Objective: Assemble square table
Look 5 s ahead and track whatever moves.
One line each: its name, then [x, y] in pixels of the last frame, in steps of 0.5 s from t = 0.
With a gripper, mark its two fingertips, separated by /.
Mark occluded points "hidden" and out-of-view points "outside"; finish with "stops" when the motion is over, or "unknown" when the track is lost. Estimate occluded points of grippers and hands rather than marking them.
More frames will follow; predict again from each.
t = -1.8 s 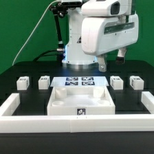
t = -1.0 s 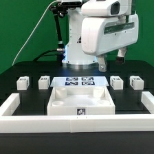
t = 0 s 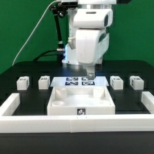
white square tabletop: [81, 101] [81, 101] [81, 101] [81, 101] [81, 101] [81, 101] [81, 101] [81, 101] [82, 100] [83, 101] [106, 104]
gripper: [92, 78]/[97, 71] [91, 80]/[94, 73] [93, 85]/[91, 77] [91, 85]/[89, 77] [82, 88]/[80, 80] [85, 93]/[83, 84] [84, 96]/[82, 86] [85, 94]/[84, 89] [84, 92]/[84, 91] [86, 92]/[86, 91] [105, 95]/[104, 94]

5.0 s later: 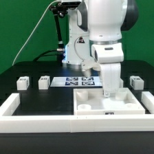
white square tabletop: [106, 104] [119, 106] stops
gripper: [105, 95]/[104, 94] [118, 97]/[117, 96] [118, 97]/[118, 96] [119, 101]/[116, 93] [119, 97]/[117, 89] [122, 84]/[125, 77] [119, 84]/[128, 78] [126, 80]/[144, 76] [129, 79]/[150, 77] [130, 78]/[150, 76] [128, 77]/[147, 76]

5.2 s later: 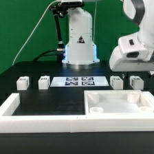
white table leg with tags: [137, 83] [137, 83] [137, 82] [138, 82] [137, 79] [136, 73] [138, 74] [139, 72] [137, 65] [137, 66] [141, 71]
gripper: [128, 78]/[147, 77] [128, 79]/[146, 79] [128, 81]/[146, 81] [133, 81]/[141, 81] [132, 80]/[140, 79] [130, 71]/[138, 70] [131, 75]/[140, 74] [133, 73]/[142, 72] [131, 65]/[141, 63] [130, 65]/[141, 63] [133, 67]/[143, 66]

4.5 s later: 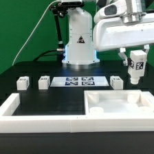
white table leg with tags: [137, 66] [141, 71] [145, 76] [146, 83] [146, 90] [145, 95] [146, 96] stops
gripper: [130, 65]/[141, 63] [133, 67]/[143, 66] [136, 71]/[147, 69] [139, 84]/[150, 83] [139, 86]/[150, 84] [138, 93]/[149, 91] [139, 95]/[149, 94] [133, 96]/outside [132, 88]/outside [134, 85]/outside [134, 88]/outside

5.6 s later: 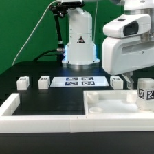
gripper: [135, 88]/outside [135, 88]/outside [142, 86]/[153, 84] [142, 86]/outside [140, 86]/outside [140, 86]/[153, 87] [135, 85]/outside [138, 86]/outside [138, 89]/outside [141, 90]/outside [144, 89]/outside

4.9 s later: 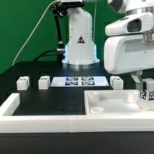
gripper: [144, 89]/outside [142, 89]/outside [139, 89]/[153, 89] [140, 88]/[151, 90] [138, 88]/outside [134, 87]/outside [134, 89]/outside [135, 91]/outside [142, 89]/[153, 88] [140, 89]/[153, 88] [140, 89]/[152, 89]

